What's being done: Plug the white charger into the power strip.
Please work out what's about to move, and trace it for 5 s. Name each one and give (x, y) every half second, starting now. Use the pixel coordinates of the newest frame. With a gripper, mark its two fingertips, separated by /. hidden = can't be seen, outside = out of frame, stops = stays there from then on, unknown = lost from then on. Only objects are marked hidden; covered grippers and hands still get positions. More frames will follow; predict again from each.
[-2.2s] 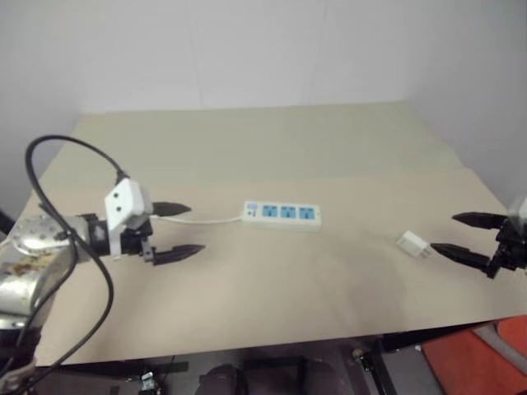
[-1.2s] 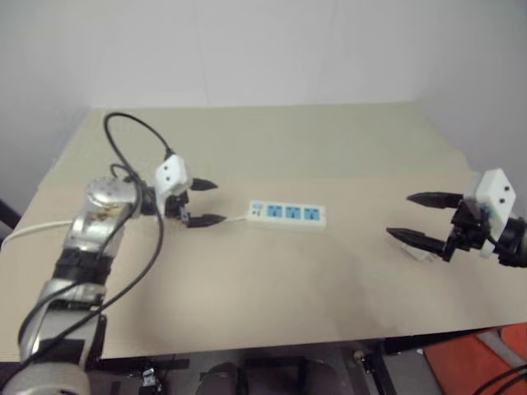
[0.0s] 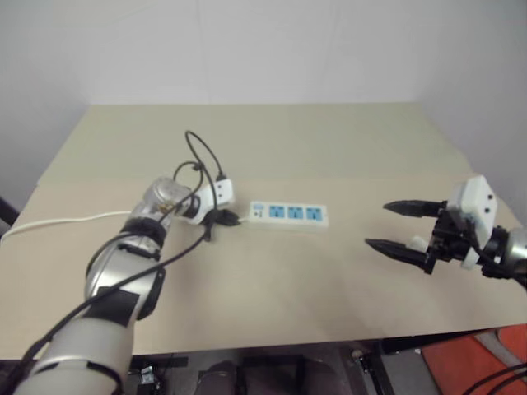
white power strip with blue sockets: (289, 216) (281, 220) (286, 231) (293, 240) (293, 240) (293, 240) (293, 240) (294, 242) (298, 248) (308, 257) (313, 266)
left gripper: (240, 217)/(241, 223) (231, 223)/(232, 230) (237, 234)/(239, 246) (241, 237)/(244, 259) (242, 224)/(246, 257) (265, 222)/(270, 254) (266, 228)/(272, 259) (265, 232)/(271, 261) (267, 237)/(275, 267) (277, 244)/(283, 275) (280, 251)/(287, 283)
right gripper: (383, 207)/(365, 240) (382, 209)/(364, 242) (382, 208)/(364, 242) (383, 207)/(365, 241) (385, 207)/(366, 240) (387, 205)/(367, 238) (388, 204)/(368, 238) (387, 203)/(368, 237) (388, 197)/(369, 231) (388, 199)/(369, 231) (406, 198)/(386, 226)

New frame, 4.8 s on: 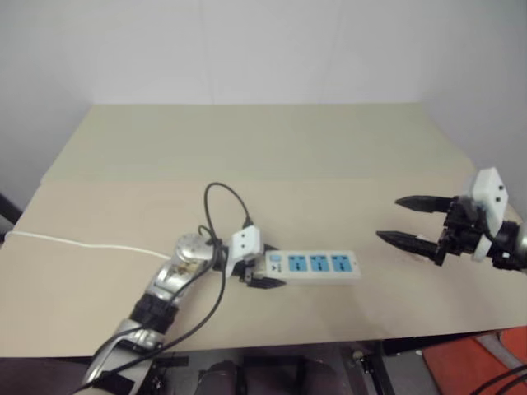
white power strip with blue sockets: (313, 267) (313, 265) (315, 263) (314, 264) (315, 268) (315, 268) (315, 268) (312, 268) (309, 267) (305, 266) (301, 265)
white charger: (422, 248) (422, 248) (422, 248) (422, 248) (422, 248) (422, 248) (422, 248) (369, 231) (316, 215) (284, 246) (279, 246)
left gripper: (280, 251)/(287, 283) (281, 250)/(288, 282) (282, 249)/(290, 281) (282, 251)/(289, 283) (282, 253)/(289, 286) (282, 253)/(289, 286) (281, 253)/(288, 286) (278, 253)/(285, 286) (276, 252)/(282, 285) (272, 252)/(279, 285) (268, 252)/(276, 285)
right gripper: (394, 202)/(375, 233) (425, 192)/(401, 215) (441, 201)/(417, 218) (429, 221)/(411, 238) (417, 230)/(401, 245) (417, 232)/(401, 249) (415, 233)/(399, 251) (361, 218)/(351, 232) (308, 203)/(303, 214) (276, 235)/(273, 247) (272, 235)/(269, 247)

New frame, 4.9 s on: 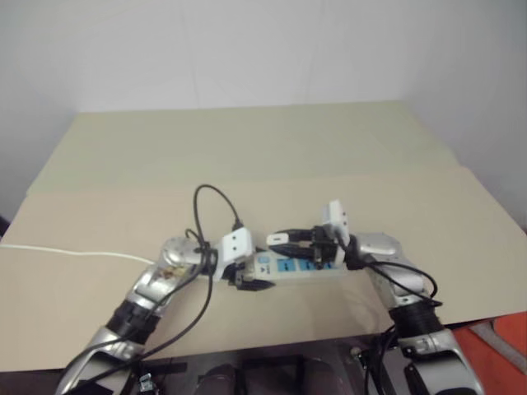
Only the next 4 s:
white charger: (278, 245) (283, 248) (292, 250) (287, 251) stops
left gripper: (268, 252)/(276, 285) (270, 253)/(277, 285) (270, 253)/(278, 286) (267, 253)/(274, 285) (266, 253)/(274, 285) (266, 253)/(274, 285) (265, 248)/(273, 282) (262, 241)/(270, 276) (254, 233)/(259, 271)
right gripper: (271, 235)/(268, 246) (276, 237)/(274, 251) (285, 238)/(283, 254) (280, 240)/(278, 256) (279, 240)/(277, 257) (280, 240)/(278, 257) (289, 236)/(287, 261) (301, 230)/(299, 259) (317, 223)/(315, 254)

